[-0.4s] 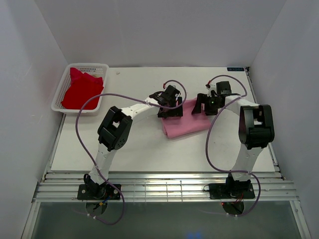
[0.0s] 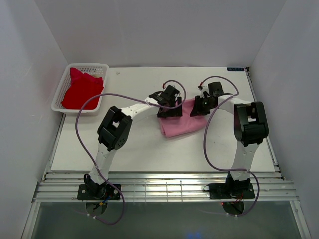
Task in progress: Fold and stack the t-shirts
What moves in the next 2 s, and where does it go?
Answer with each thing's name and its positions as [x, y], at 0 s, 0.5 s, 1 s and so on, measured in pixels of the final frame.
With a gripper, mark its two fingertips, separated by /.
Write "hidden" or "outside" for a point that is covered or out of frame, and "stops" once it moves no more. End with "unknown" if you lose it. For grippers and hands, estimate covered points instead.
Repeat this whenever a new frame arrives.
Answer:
folded pink t-shirt: [183, 118] [194, 105] [221, 98] [232, 96] [236, 95]
robot's left gripper: [166, 117]/[180, 116] [165, 109]/[179, 107] [157, 114]/[171, 112] [152, 120]/[166, 118] [152, 111]/[167, 109]
robot's right gripper: [191, 115]/[193, 115] [201, 103]/[202, 103] [233, 96]/[234, 96] [248, 92]/[248, 92] [241, 89]/[256, 91]

